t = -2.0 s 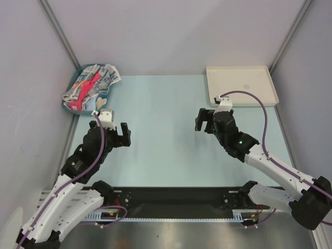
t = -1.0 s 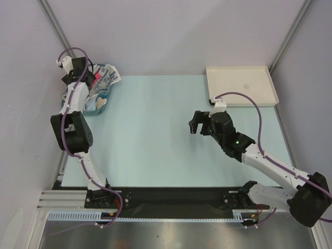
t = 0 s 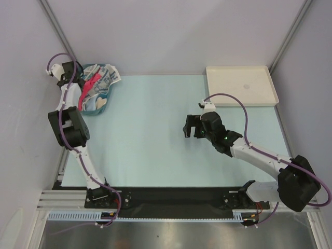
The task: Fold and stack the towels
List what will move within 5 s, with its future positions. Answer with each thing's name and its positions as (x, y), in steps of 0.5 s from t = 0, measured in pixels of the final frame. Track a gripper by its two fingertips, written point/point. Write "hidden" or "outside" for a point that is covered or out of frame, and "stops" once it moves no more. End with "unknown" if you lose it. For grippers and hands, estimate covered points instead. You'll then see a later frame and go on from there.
striped RABBIT print towel: (80, 84) (80, 84) (98, 92) (115, 101) (130, 109) (134, 117) (137, 125) (139, 127) (142, 128) (143, 129) (145, 131)
robot's left gripper: (74, 91)/(78, 85) (78, 89)/(78, 89) (85, 70)/(85, 70) (126, 65)/(126, 65) (160, 127)/(160, 127) (155, 153)/(155, 153) (145, 164)/(153, 161) (139, 172)/(148, 169) (142, 171)/(151, 168) (151, 168)/(157, 165) (154, 172)/(159, 170)
robot's right gripper: (184, 129)/(200, 127) (183, 129)/(199, 127) (184, 129)/(200, 127) (187, 123)/(203, 123) (189, 127)/(206, 127) (181, 153)/(195, 150) (175, 146)/(187, 144) (178, 144)/(181, 143) (188, 142)/(188, 142) (189, 144)/(189, 144) (191, 145)/(191, 145)

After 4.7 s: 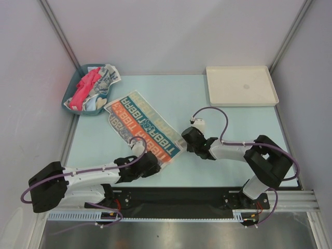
striped RABBIT print towel: (144, 130) (145, 131) (146, 133) (154, 135) (155, 136) (157, 137) (158, 137) (158, 137) (158, 135) (162, 134) (173, 135)
robot's left gripper: (153, 170)/(159, 167) (154, 172)/(158, 171) (153, 173)/(153, 173) (145, 165)/(145, 165) (153, 176)/(160, 174) (165, 182)/(172, 180) (162, 186)/(169, 183) (163, 185)/(168, 184) (166, 184)/(166, 184) (159, 158)/(159, 158) (152, 129)/(152, 129)
robot's right gripper: (191, 145)/(191, 145) (192, 146)/(192, 146) (193, 146)/(193, 146) (198, 139)/(198, 139) (200, 143)/(200, 143) (205, 151)/(205, 151) (205, 152)/(205, 152) (205, 152)/(205, 152) (204, 153)/(204, 153) (204, 136)/(204, 136) (198, 113)/(198, 113)

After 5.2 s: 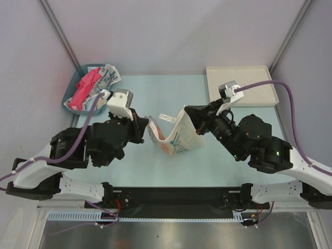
striped RABBIT print towel: (175, 135) (160, 129) (152, 118) (149, 114) (153, 117) (156, 120) (157, 123) (156, 125) (156, 126) stops
robot's left gripper: (147, 119)/(147, 119) (133, 99)/(133, 99) (121, 95)/(121, 95) (130, 75)/(130, 75) (135, 72)/(135, 72) (138, 93)/(138, 93) (137, 108)/(137, 108) (137, 127)/(137, 127) (135, 133)/(135, 133) (134, 137)/(134, 137) (134, 141)/(134, 141)
robot's right gripper: (186, 106)/(186, 106) (189, 87)/(189, 87) (195, 78)/(195, 78) (184, 63)/(184, 63) (178, 73)/(178, 73) (179, 89)/(179, 89) (177, 103)/(177, 103) (179, 116)/(179, 116) (180, 122)/(180, 122) (181, 127)/(181, 127) (181, 129)/(181, 129)

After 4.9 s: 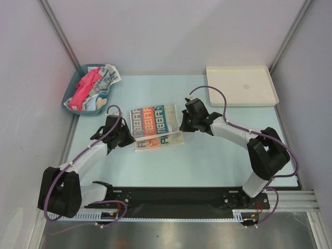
robot's left gripper: (134, 140)/(134, 140) (135, 146)/(135, 146) (135, 149)/(135, 149) (135, 145)/(135, 145) (136, 155)/(138, 153) (132, 138)/(138, 135) (136, 116)/(140, 114) (135, 117)/(138, 116) (134, 116)/(138, 114) (131, 113)/(136, 111) (130, 117)/(135, 114)
robot's right gripper: (181, 129)/(181, 129) (182, 135)/(182, 135) (182, 136)/(182, 136) (183, 133)/(183, 133) (184, 140)/(185, 140) (182, 127)/(188, 127) (168, 106)/(169, 106) (172, 110)/(173, 110) (175, 108)/(177, 108) (178, 105)/(180, 105) (176, 107)/(179, 108)

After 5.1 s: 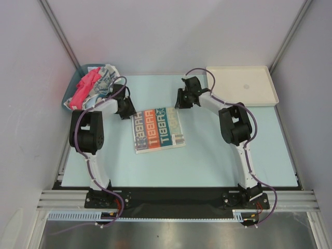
striped RABBIT print towel: (158, 130) (158, 130) (158, 130) (158, 129) (157, 128) (157, 131) (157, 134) (157, 135) stops
robot's left gripper: (130, 118)/(135, 115) (131, 116)/(135, 114) (133, 115)/(134, 114) (134, 111)/(134, 111) (133, 110)/(133, 110) (134, 117)/(134, 117) (133, 126)/(133, 126) (134, 129)/(134, 129) (132, 130)/(132, 130) (132, 129)/(132, 129) (132, 136)/(133, 136)
robot's right gripper: (176, 107)/(179, 108) (175, 107)/(178, 107) (175, 107)/(176, 107) (176, 106)/(176, 106) (177, 104)/(177, 104) (180, 115)/(180, 115) (180, 124)/(180, 124) (182, 125)/(182, 125) (181, 125)/(181, 125) (181, 124)/(181, 124) (182, 131)/(182, 131)

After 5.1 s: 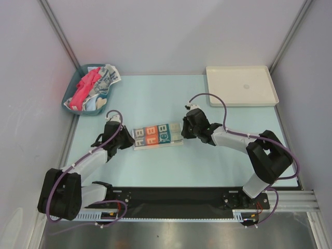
striped RABBIT print towel: (158, 136) (158, 136) (158, 137) (158, 137) (159, 137) (159, 137) (168, 126) (189, 100) (207, 86) (222, 82) (234, 84)
robot's left gripper: (132, 141)/(134, 140) (130, 135)/(133, 134) (137, 142)/(138, 141) (137, 146)/(139, 145) (137, 146)/(139, 145) (137, 142)/(138, 142) (135, 128)/(137, 128) (135, 135)/(137, 135) (139, 138)/(140, 138) (140, 139)/(141, 139) (141, 140)/(142, 140)
robot's right gripper: (182, 133)/(183, 133) (182, 132)/(188, 131) (181, 136)/(185, 135) (182, 138)/(189, 138) (173, 133)/(182, 133) (175, 135)/(178, 135) (184, 127)/(184, 127) (206, 89)/(206, 89) (223, 79)/(223, 79) (242, 78)/(242, 78) (254, 81)/(254, 81)

